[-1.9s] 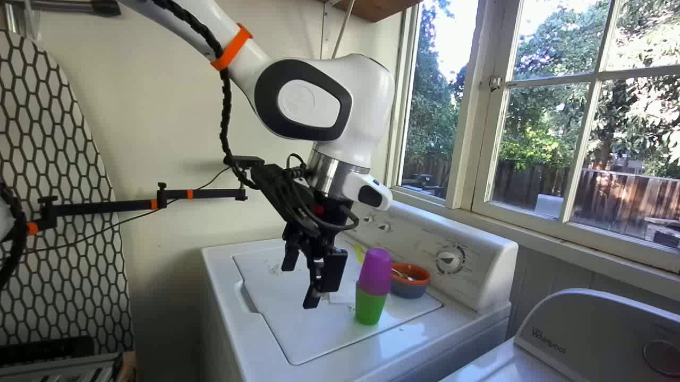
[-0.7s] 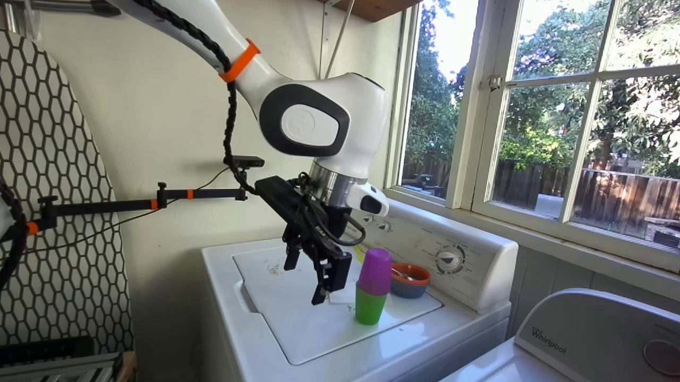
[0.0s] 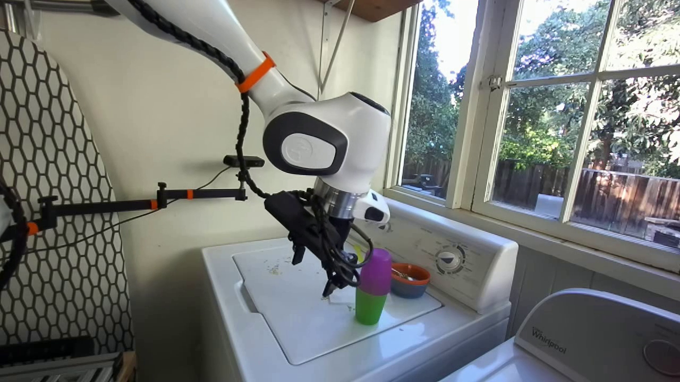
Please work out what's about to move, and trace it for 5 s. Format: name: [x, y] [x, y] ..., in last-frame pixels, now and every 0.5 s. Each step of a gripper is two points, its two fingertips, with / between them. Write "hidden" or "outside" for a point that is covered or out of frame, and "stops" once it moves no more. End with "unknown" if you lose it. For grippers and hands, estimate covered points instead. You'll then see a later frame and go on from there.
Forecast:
gripper: [325, 294]/[297, 265] [335, 288]/[305, 262] [335, 288]/[305, 262] [337, 287]/[306, 261] [361, 272]/[327, 257] [372, 263]/[339, 254] [376, 252]/[346, 245] [377, 256]/[348, 247] [381, 261]/[352, 250] [389, 265]/[360, 254] [390, 264]/[369, 256]

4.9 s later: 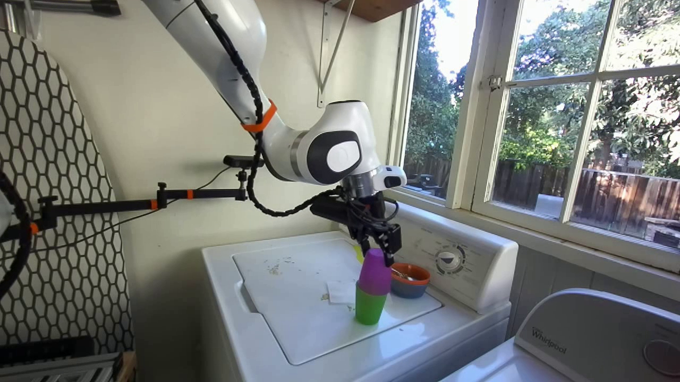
purple plastic cup: [375, 272] [365, 254] [348, 245] [317, 263] [303, 281] [297, 291] stops
gripper: [390, 264]/[369, 256] [389, 255]/[369, 249] [360, 230]/[341, 227] [329, 255]/[310, 251] [317, 271]/[298, 265] [310, 281]/[292, 274] [319, 270]/[294, 263] [327, 273]/[306, 263] [345, 277]/[325, 265] [359, 288]/[340, 274] [374, 290]/[355, 277]

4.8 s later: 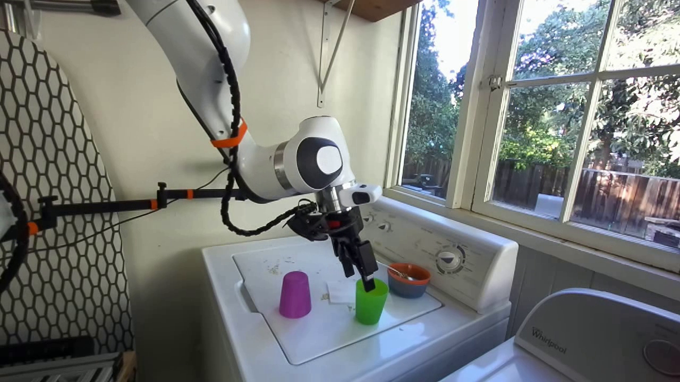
green plastic cup: [371, 301] [370, 301] [370, 301] [369, 300] [367, 299] [362, 293] [355, 284] stops
gripper: [370, 289]/[351, 276] [378, 292]/[358, 280] [380, 293]/[360, 281] [387, 286]/[366, 275] [388, 293]/[366, 282] [375, 285]/[354, 275] [366, 268]/[344, 260] [370, 272]/[351, 261] [366, 276]/[356, 259] [361, 277]/[356, 260] [360, 282]/[363, 267]

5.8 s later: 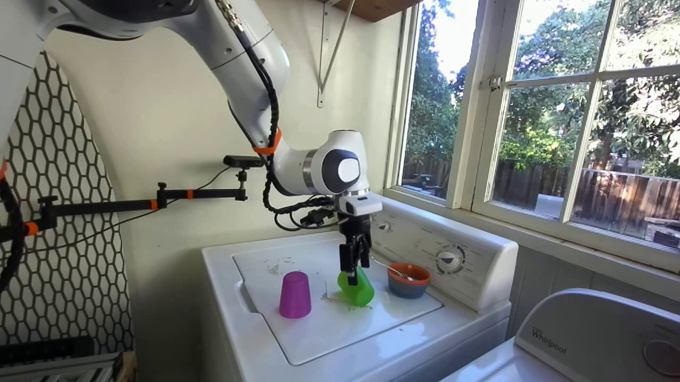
green plastic cup: [356, 285] [356, 285] [356, 286] [354, 289] [360, 279] [350, 273] [341, 267] [338, 261] [335, 255] [330, 250] [320, 250]
gripper: [354, 284]/[366, 268] [352, 287]/[365, 270] [352, 292]/[367, 274] [354, 294]/[365, 281] [361, 283]/[370, 270] [351, 272]/[359, 264] [341, 261]/[349, 260] [334, 254]/[344, 254] [335, 251]/[344, 252] [329, 238]/[339, 242] [317, 237]/[329, 244]

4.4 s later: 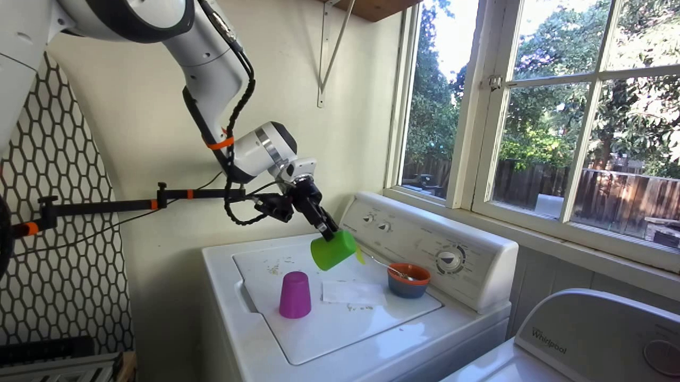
green plastic cup: [333, 250] [321, 249] [318, 251] [313, 251] [309, 254] [306, 258] [303, 262] [301, 264] stops
gripper: [332, 239]/[341, 243] [319, 237]/[330, 243] [316, 240]/[327, 245] [311, 239]/[324, 244] [304, 240]/[319, 245] [302, 247]/[317, 251] [298, 251]/[315, 255] [295, 252]/[312, 257] stops

